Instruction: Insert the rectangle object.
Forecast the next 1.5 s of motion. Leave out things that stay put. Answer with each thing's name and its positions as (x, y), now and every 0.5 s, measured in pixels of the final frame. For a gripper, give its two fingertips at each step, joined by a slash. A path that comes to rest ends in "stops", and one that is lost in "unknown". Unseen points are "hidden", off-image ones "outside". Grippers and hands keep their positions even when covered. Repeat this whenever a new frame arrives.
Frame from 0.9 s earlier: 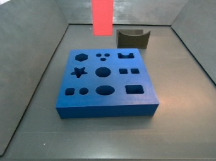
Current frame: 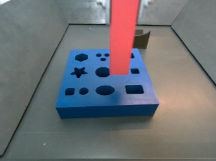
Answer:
red rectangular block: (123, 34) (137, 49) (142, 61) (136, 67)
robot gripper: (108, 24)/(138, 25) (124, 42)/(155, 41) (132, 55)/(159, 54) (125, 61)/(151, 60)

